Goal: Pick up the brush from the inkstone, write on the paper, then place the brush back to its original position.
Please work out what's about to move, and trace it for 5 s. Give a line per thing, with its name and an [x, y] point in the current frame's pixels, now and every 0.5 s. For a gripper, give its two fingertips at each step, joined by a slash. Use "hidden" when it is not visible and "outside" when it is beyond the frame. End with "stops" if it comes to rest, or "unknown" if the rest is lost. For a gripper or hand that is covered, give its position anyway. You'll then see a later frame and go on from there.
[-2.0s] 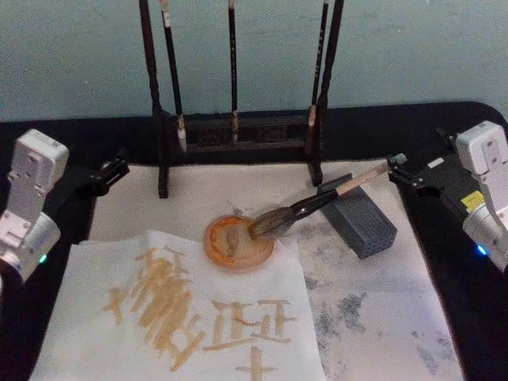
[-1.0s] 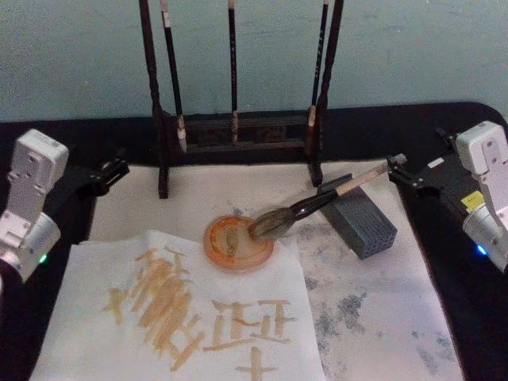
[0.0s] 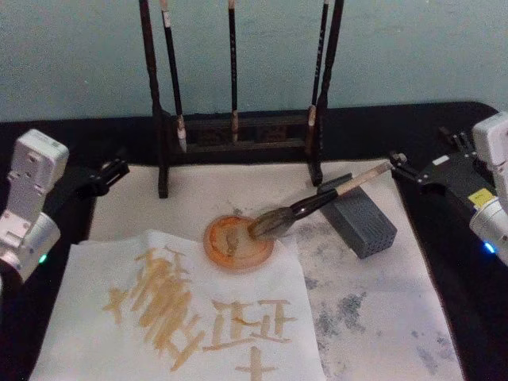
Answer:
large calligraphy brush: [322, 198] [322, 198] [322, 198] [322, 198] [322, 198] [322, 198] [322, 198] [322, 198] [321, 197] [321, 186] [308, 182]
robot's right gripper: [394, 158]/[441, 135] [408, 155]/[450, 154] [415, 164]/[439, 183] [399, 161]/[411, 188] [393, 145]/[402, 174] [385, 146]/[395, 173] [385, 147]/[395, 172] [388, 153]/[392, 166] [390, 158]/[392, 163] [392, 139]/[393, 145] [378, 112]/[382, 116]

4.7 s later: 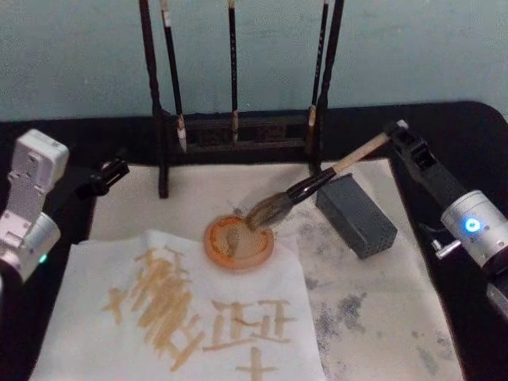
large calligraphy brush: [321, 179] [300, 184] [277, 195] [254, 230] [254, 249] [275, 236] [264, 233] [237, 242] [251, 242] [271, 237] [266, 226]
robot's right gripper: [390, 129]/[392, 134] [363, 104]/[367, 105] [300, 121]/[306, 118] [267, 160]/[273, 155] [269, 179]/[275, 174] [295, 165]/[301, 160] [290, 139]/[296, 135] [256, 169]/[262, 164] [263, 181]/[269, 176] [289, 168]/[295, 163] [295, 147]/[301, 143]

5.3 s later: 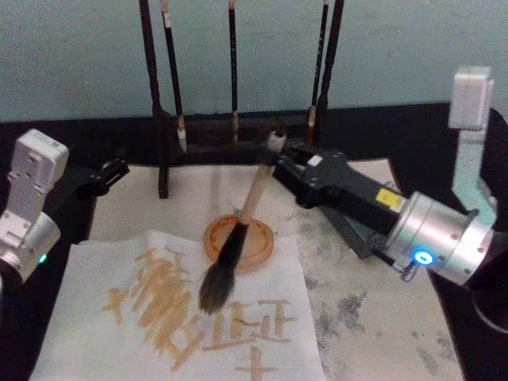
large calligraphy brush: [241, 226] [233, 256] [249, 236] [265, 217] [281, 198] [304, 165] [317, 162] [324, 181] [327, 192] [327, 196] [321, 190]
robot's right gripper: [262, 153]/[269, 148] [251, 184]/[257, 179] [276, 181]/[282, 176] [301, 168]/[307, 164] [316, 123]/[322, 121] [367, 82]/[372, 84] [390, 106]/[392, 111] [398, 138]/[399, 144] [395, 152]/[396, 157] [393, 154]/[394, 160] [389, 151]/[390, 157]

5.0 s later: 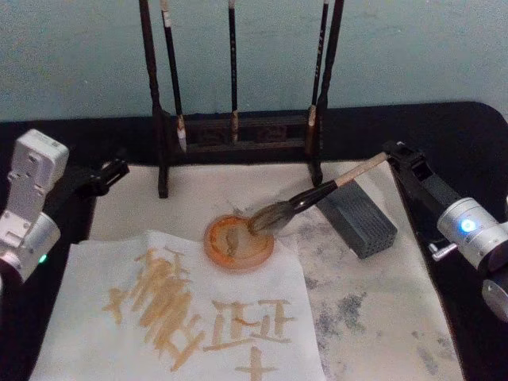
robot's right gripper: [389, 151]/[390, 157] [388, 156]/[390, 162] [388, 156]/[390, 162] [387, 151]/[389, 165] [385, 144]/[391, 173] [387, 143]/[394, 175] [410, 143]/[429, 170] [364, 153]/[411, 139] [346, 151]/[393, 132] stops

